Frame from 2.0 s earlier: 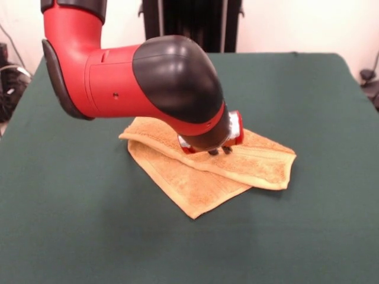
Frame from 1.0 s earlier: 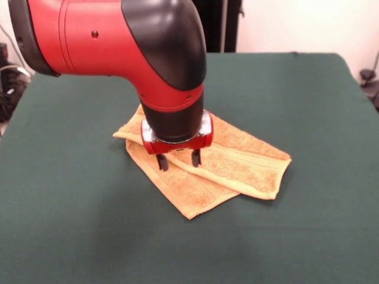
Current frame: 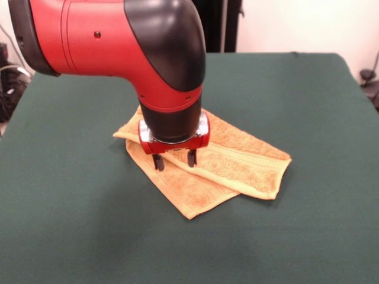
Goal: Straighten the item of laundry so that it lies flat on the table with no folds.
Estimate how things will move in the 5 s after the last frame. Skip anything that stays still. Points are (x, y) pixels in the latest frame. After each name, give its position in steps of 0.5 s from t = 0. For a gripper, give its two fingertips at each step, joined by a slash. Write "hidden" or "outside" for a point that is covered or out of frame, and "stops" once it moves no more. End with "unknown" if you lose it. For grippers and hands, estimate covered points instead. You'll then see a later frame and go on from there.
robot gripper: (160, 170)/(192, 166) (162, 172)/(193, 167) (159, 175)/(191, 172) (159, 179)/(191, 175) (172, 176)/(180, 176) (173, 176)/(181, 175) (189, 172)/(197, 172) (226, 165)/(234, 164) (247, 163)/(255, 162) (278, 160)/(287, 159) (293, 162)/(302, 161)

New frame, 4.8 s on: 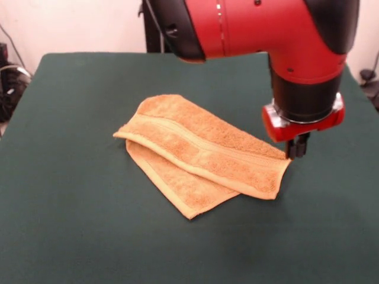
robot gripper: (291, 159)/(300, 157) (296, 166)/(305, 165) (284, 171)/(292, 170) (265, 171)/(274, 170) (258, 171)/(266, 170) (263, 172)/(272, 171) (282, 176)/(291, 175) (292, 179)/(300, 178) (282, 179)/(290, 178) (268, 179)/(276, 179) (265, 179)/(272, 179)

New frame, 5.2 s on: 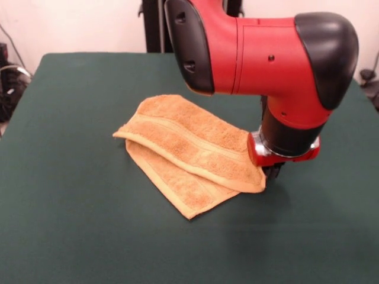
robot gripper: (264, 179)/(272, 179) (265, 179)/(272, 178) (269, 176)/(277, 175) (271, 173)/(281, 172) (270, 172)/(282, 171) (259, 173)/(294, 169) (259, 173)/(294, 169) (259, 172)/(295, 168) (258, 173)/(294, 169) (255, 179)/(289, 175) (252, 191)/(285, 187)

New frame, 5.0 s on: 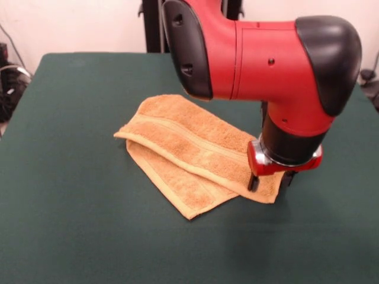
orange towel: (197, 157) (197, 157) (197, 157) (195, 157) (195, 157) (194, 157) (189, 156) (181, 151) (171, 150) (169, 130) (169, 123)
robot gripper: (252, 191)/(285, 187) (252, 194)/(285, 190) (253, 195)/(282, 192) (259, 196)/(270, 194) (259, 196)/(270, 194) (254, 193)/(266, 191) (214, 158)/(227, 157) (174, 101)/(189, 103) (171, 80)/(187, 83) (172, 49)/(188, 51) (169, 36)/(186, 38)

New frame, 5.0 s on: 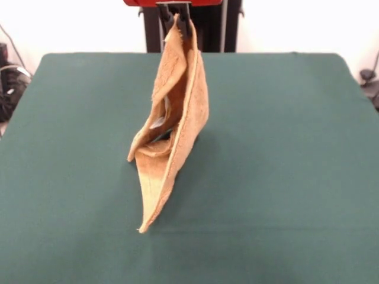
orange towel: (169, 123) (171, 106) (184, 100) (191, 92) (195, 93) (198, 100) (198, 107) (195, 114) (192, 122) (189, 127) (186, 134)
robot gripper: (169, 36)/(186, 38) (176, 10)/(193, 13) (185, 0)/(201, 1) (191, 0)/(208, 0) (191, 0)/(207, 0) (183, 0)/(199, 3) (177, 5)/(193, 8) (170, 23)/(186, 26) (166, 41)/(182, 45) (163, 54)/(180, 57) (160, 71)/(176, 75)

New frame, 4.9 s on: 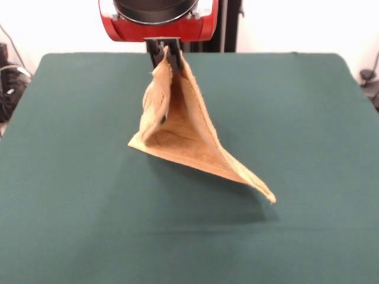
orange towel: (187, 133) (186, 139) (182, 142) (181, 148) (176, 156) (156, 168) (145, 178) (150, 184) (156, 188) (163, 192) (168, 199)
robot gripper: (159, 67)/(176, 71) (161, 88)/(179, 92) (162, 91)/(180, 95) (152, 101)/(170, 107) (116, 125)/(133, 132) (68, 156)/(86, 163) (54, 180)/(73, 187) (77, 192)/(97, 199) (99, 197)/(120, 202) (116, 202)/(137, 207) (162, 211)/(182, 212)

